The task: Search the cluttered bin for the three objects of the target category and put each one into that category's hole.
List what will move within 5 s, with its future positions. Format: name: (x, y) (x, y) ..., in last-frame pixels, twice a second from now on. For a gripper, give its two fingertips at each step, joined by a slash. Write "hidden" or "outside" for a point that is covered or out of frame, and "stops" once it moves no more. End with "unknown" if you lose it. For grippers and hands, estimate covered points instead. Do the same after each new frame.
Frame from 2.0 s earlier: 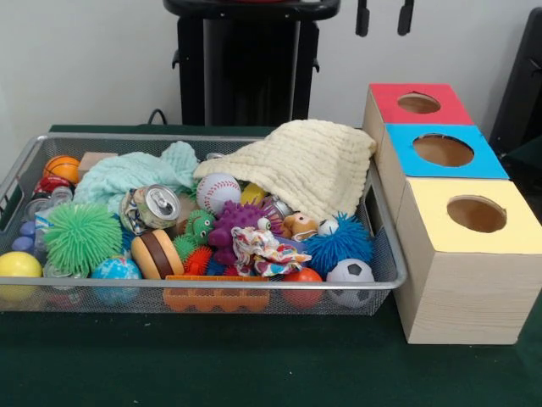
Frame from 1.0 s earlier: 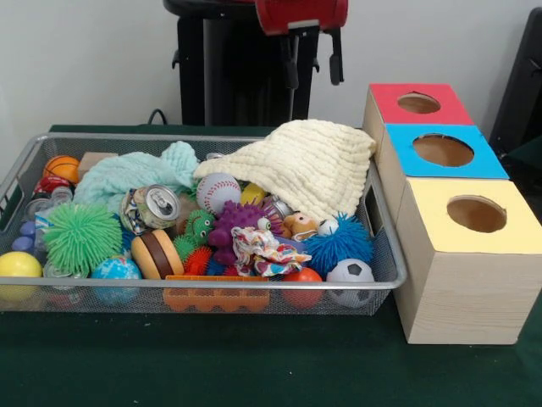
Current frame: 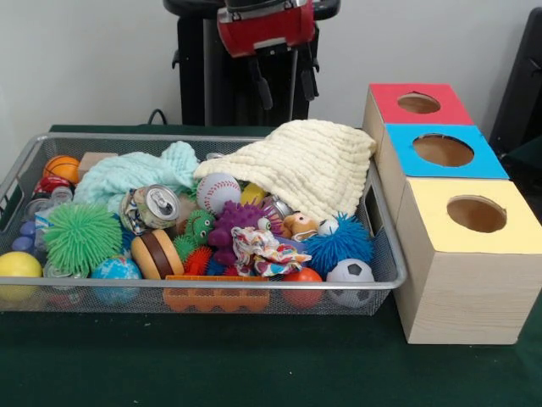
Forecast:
gripper: (299, 96)/(266, 104) (274, 74)/(238, 81) (275, 74)/(233, 80) (250, 84)/(206, 87) (199, 118)/(156, 121) (159, 163)/(119, 170) (129, 190)/(90, 200) (122, 178)/(85, 191) (118, 154)/(82, 168) (94, 160)/(56, 174) (68, 161)/(28, 175)

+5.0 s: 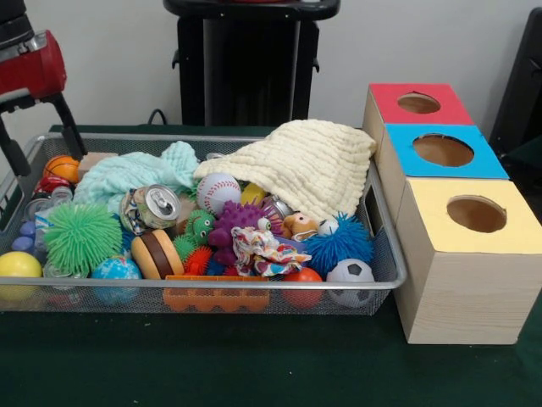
gripper: (68, 161)/(27, 175) (54, 171)/(10, 184) (44, 190)/outside (38, 198)/outside (80, 198)/(41, 209) (120, 196)/(84, 208) (140, 203)/(105, 215) (159, 211)/(126, 224) (162, 215)/(130, 228) (138, 219)/(105, 232) (116, 218)/(84, 231)

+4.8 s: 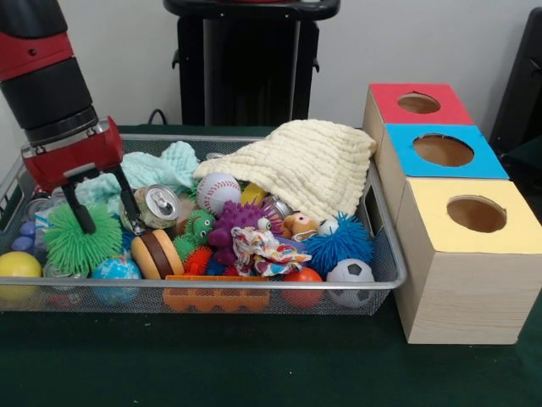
gripper: (124, 218)/(92, 231) (115, 221)/(83, 233) (123, 226)/(92, 239) (116, 231)/(85, 245) (100, 212)/(69, 227) (54, 167)/(21, 180) (28, 141)/outside (47, 139)/(12, 151) (59, 146)/(26, 158) (72, 155)/(39, 168) (88, 170)/(57, 183)

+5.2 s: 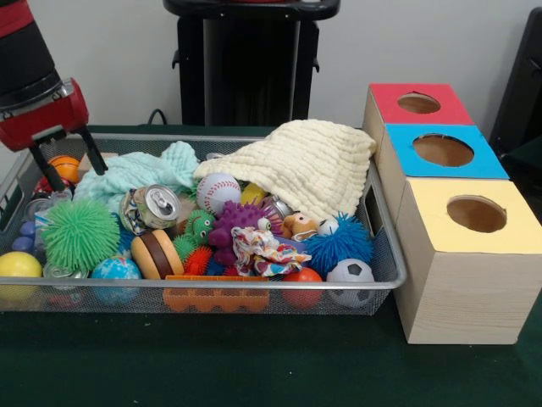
gripper: (92, 174)/(61, 187) (104, 181)/(74, 195) (118, 189)/(89, 203) (103, 197)/(73, 210) (63, 193)/(28, 203) (39, 170)/(1, 178) (38, 165)/(0, 173) (47, 169)/(9, 177) (74, 191)/(38, 201) (100, 209)/(67, 220) (109, 216)/(77, 227)

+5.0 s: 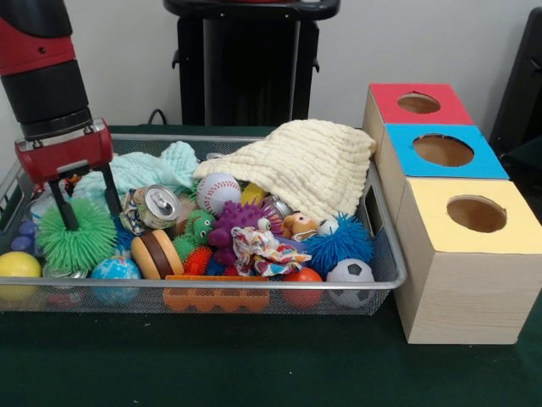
gripper: (109, 216)/(77, 228) (106, 217)/(74, 228) (92, 211)/(58, 222) (35, 179)/outside (18, 167)/outside (22, 167)/outside (34, 158)/(0, 167) (34, 150)/(1, 157) (51, 151)/(19, 160) (79, 166)/(49, 175) (103, 177)/(75, 188)

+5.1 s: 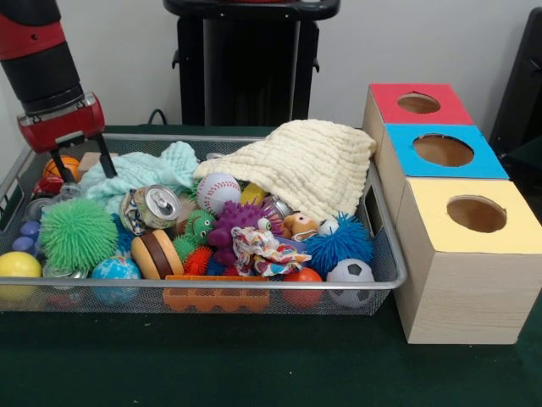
gripper: (104, 178)/(76, 189) (105, 178)/(78, 189) (102, 177)/(74, 188) (74, 162)/(44, 171) (47, 139)/(16, 147) (50, 147)/(18, 152) (48, 150)/(15, 154) (59, 154)/(28, 157) (91, 166)/(61, 171) (111, 177)/(82, 183) (111, 178)/(82, 184)

